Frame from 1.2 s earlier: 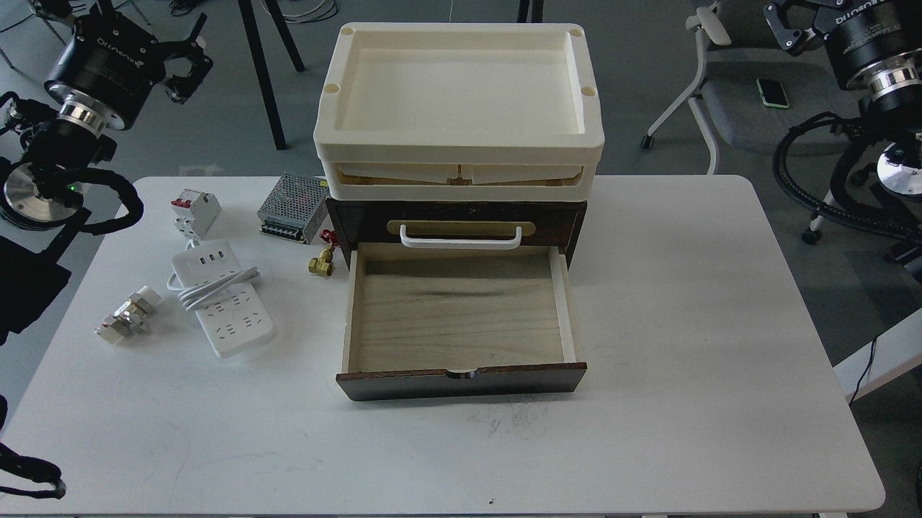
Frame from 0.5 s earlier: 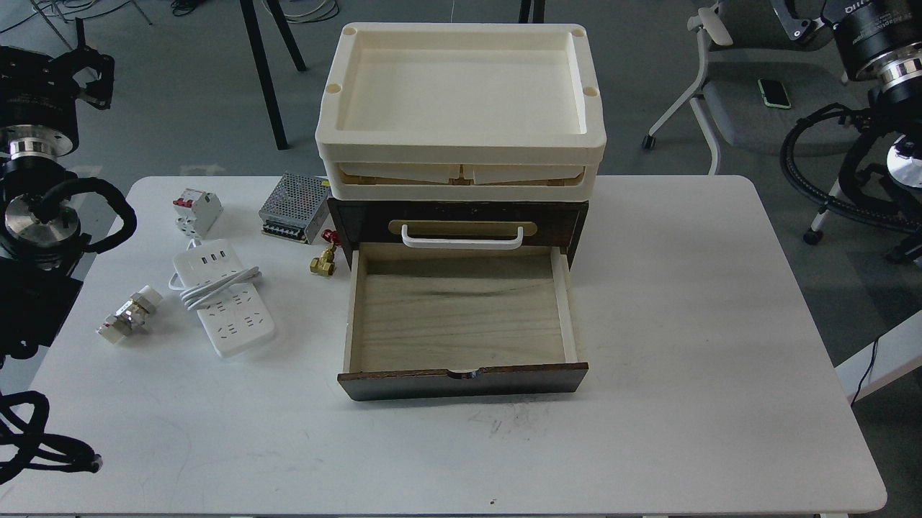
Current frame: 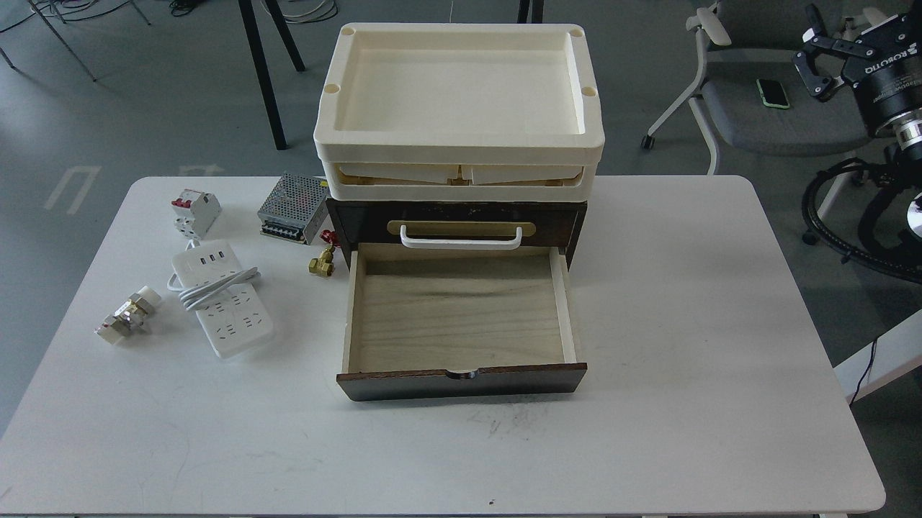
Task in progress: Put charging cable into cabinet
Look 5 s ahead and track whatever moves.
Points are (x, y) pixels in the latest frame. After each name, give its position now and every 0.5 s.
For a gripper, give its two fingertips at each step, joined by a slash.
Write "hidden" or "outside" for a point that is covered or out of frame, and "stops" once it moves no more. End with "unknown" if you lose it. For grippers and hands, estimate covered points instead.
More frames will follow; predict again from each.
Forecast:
white power strip with wrapped cable: (222, 298) (222, 298) (222, 298) (222, 298) (223, 297) (225, 283) (230, 274) (254, 277) (347, 272) (419, 297) (423, 302)
robot's left gripper: outside (209, 248)/(161, 215) (257, 265)/(214, 236) (256, 287)/(220, 261) (241, 289)/(225, 277) (238, 273)/(238, 273) (190, 231)/(190, 231) (229, 223)/(229, 223) (347, 241)/(347, 241) (395, 256)/(395, 256) (400, 270)/(400, 270)
robot's right gripper: outside/(817, 2) outside/(821, 25) outside/(842, 23) outside/(842, 29) outside/(841, 37) outside/(843, 50) outside/(846, 55) outside/(846, 55) outside/(847, 66) outside/(846, 79) outside/(848, 83)

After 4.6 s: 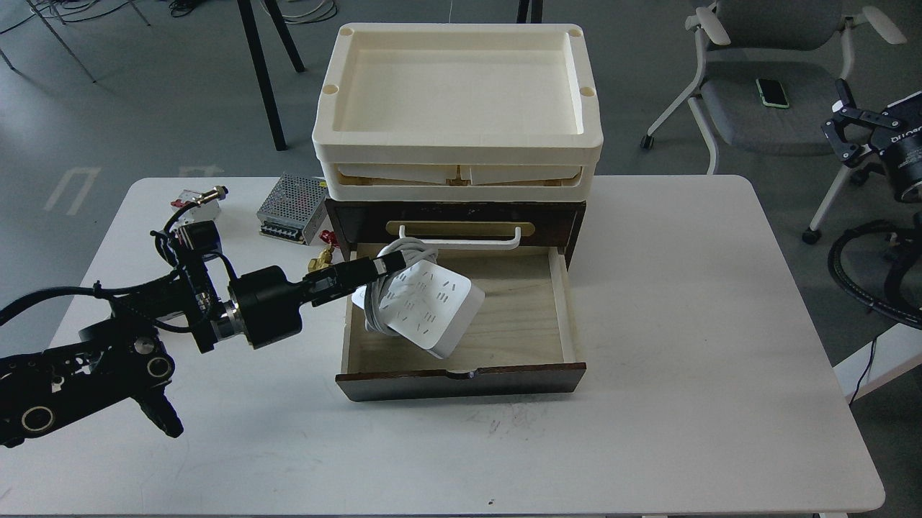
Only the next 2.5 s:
white power strip with wrapped cable: (419, 299) (424, 302) (426, 306) (435, 314) (433, 320) (431, 321)
robot's left gripper: (396, 260)/(396, 260) (401, 270)/(401, 270) (403, 275)/(402, 276) (409, 269)/(398, 278) (368, 260)/(351, 272) (163, 131)/(175, 177)

